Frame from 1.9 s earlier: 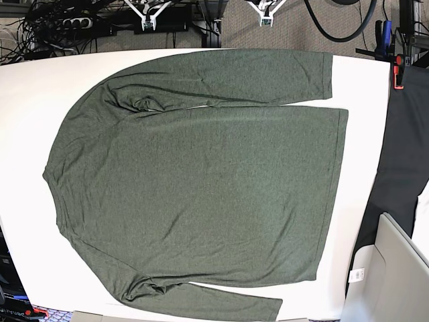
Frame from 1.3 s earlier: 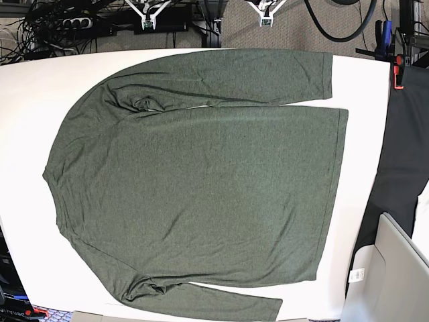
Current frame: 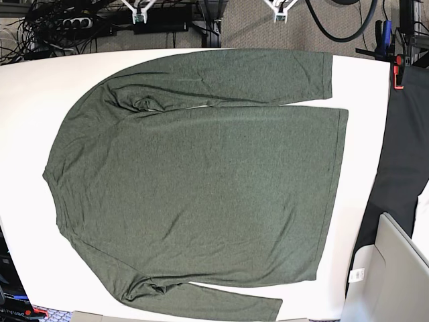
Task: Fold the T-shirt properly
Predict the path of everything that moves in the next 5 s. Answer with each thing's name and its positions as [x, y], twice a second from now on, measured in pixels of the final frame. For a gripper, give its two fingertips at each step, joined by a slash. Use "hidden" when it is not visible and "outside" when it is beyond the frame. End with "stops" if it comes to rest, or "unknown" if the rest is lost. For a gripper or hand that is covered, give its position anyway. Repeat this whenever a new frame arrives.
robot's left gripper: outside outside outside [329, 8]/[328, 8] [336, 36]/[335, 36] [335, 51]/[334, 51] [334, 81]/[326, 81] [325, 80]/[306, 80] [338, 76]/[319, 77] [337, 72]/[320, 75] [326, 74]/[308, 77]
robot's right gripper: outside outside outside [89, 6]/[88, 7] [69, 24]/[68, 24] [69, 38]/[68, 38] [69, 47]/[68, 47] [57, 55]/[48, 56] [50, 76]/[41, 75] [51, 84]/[42, 83] [51, 88]/[42, 87]

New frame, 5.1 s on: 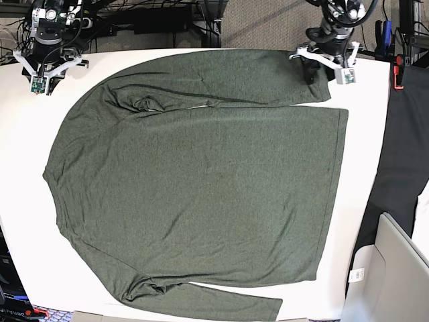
green long-sleeved T-shirt: [200, 179] [200, 179] [200, 179] [200, 179] [200, 179] [200, 179] [200, 179] [192, 170] [186, 170] [184, 175] [182, 179]
robot's left gripper: [320, 75]/[303, 77] [305, 77]/[304, 77] [312, 76]/[310, 76] [311, 75]/[310, 75] [311, 75]/[309, 75] [310, 75]/[309, 75] [312, 73]/[310, 73] [322, 61]/[320, 61] [325, 90]/[324, 90] [325, 136]/[323, 136] [322, 118]/[321, 118]
robot's right gripper: [50, 88]/[41, 87] [52, 86]/[43, 85] [81, 90]/[71, 89] [77, 89]/[67, 83] [87, 102]/[79, 95] [103, 110]/[95, 103] [95, 100]/[95, 100] [82, 76]/[81, 76] [68, 89]/[68, 88] [69, 103]/[68, 103] [68, 103]/[68, 103]

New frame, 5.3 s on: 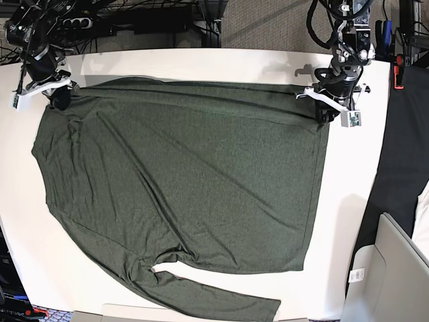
green long-sleeved T-shirt: [181, 182] [181, 181] [182, 180] [182, 180] [182, 180] [182, 180] [182, 180] [183, 176] [183, 183] [182, 196] [184, 203]
robot's left gripper: [325, 119]/[320, 120] [346, 105]/[331, 107] [332, 87]/[317, 90] [328, 89]/[314, 92] [321, 92]/[308, 96] [308, 97]/[295, 101] [302, 103]/[302, 103] [318, 87]/[318, 87] [322, 102]/[321, 102] [322, 132]/[322, 133] [324, 154]/[323, 155]
robot's right gripper: [69, 103]/[68, 103] [69, 103]/[68, 103] [69, 103]/[68, 103] [69, 102]/[68, 102] [69, 102]/[68, 102] [69, 102]/[68, 102] [69, 103]/[68, 102] [72, 87]/[71, 87] [62, 109]/[61, 109] [63, 136]/[62, 136] [71, 162]/[70, 162]

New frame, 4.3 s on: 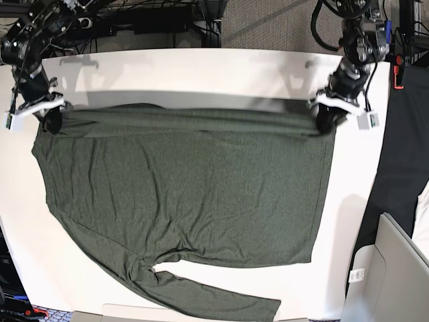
green long-sleeved T-shirt: [182, 194] [183, 200] [185, 207] stops
robot's left gripper: [323, 126]/[322, 126] [324, 148]/[323, 148] [324, 162]/[324, 162] [319, 152]/[317, 153] [320, 148]/[312, 152] [323, 141]/[310, 147] [320, 127]/[307, 132] [314, 123]/[302, 130] [309, 130]/[300, 139] [308, 138]/[304, 142] [306, 136]/[306, 137]
robot's right gripper: [60, 126]/[59, 126] [68, 153]/[67, 152] [74, 173]/[74, 172] [82, 175]/[82, 175] [80, 166]/[80, 165] [77, 166]/[72, 162] [76, 155]/[72, 151] [67, 139]/[61, 136] [59, 134]/[53, 131] [56, 131]/[51, 128] [57, 131]/[52, 127]

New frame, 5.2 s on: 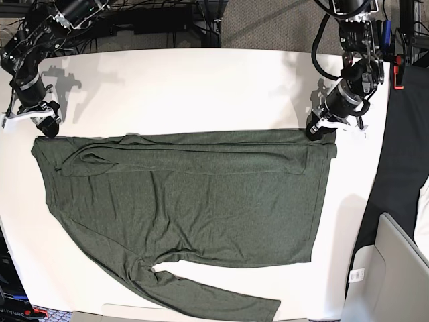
green long-sleeved T-shirt: [185, 207] [185, 207] [185, 207] [185, 199] [183, 189] [178, 176] [176, 174] [176, 174] [176, 168] [176, 162] [176, 155]
robot's left gripper: [310, 136]/[310, 137] [309, 136]/[309, 137] [309, 136]/[309, 137] [310, 134]/[310, 135] [314, 120]/[313, 120] [328, 97]/[327, 97] [331, 111]/[331, 111] [319, 112]/[318, 112] [323, 103]/[323, 103] [327, 92]/[327, 92] [328, 81]/[328, 81]
robot's right gripper: [59, 133]/[54, 129] [68, 141]/[65, 136] [71, 154]/[68, 149] [68, 145]/[68, 145] [60, 121]/[60, 121] [60, 93]/[59, 92] [56, 97]/[55, 96] [56, 97]/[56, 97] [55, 97]/[55, 97] [50, 86]/[50, 86] [49, 82]/[48, 82]

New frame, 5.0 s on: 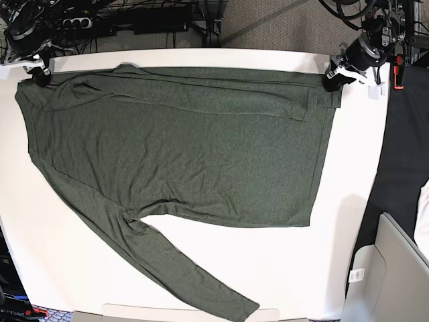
robot's left gripper: [328, 81]/[328, 81] [330, 78]/[330, 78] [334, 77]/[334, 77] [333, 78]/[333, 78] [333, 80]/[333, 80] [332, 74]/[332, 74] [354, 83]/[354, 83] [353, 157]/[351, 158] [338, 194]/[332, 199] [327, 208]/[320, 211] [314, 199]/[307, 203]
robot's right gripper: [49, 82]/[48, 82] [50, 77]/[49, 76] [47, 80]/[46, 80] [47, 73]/[47, 72] [52, 73]/[46, 68] [38, 59]/[34, 53] [38, 68]/[33, 62] [18, 118]/[9, 114] [38, 180]/[27, 177] [62, 216]/[52, 214] [61, 225]/[50, 222]

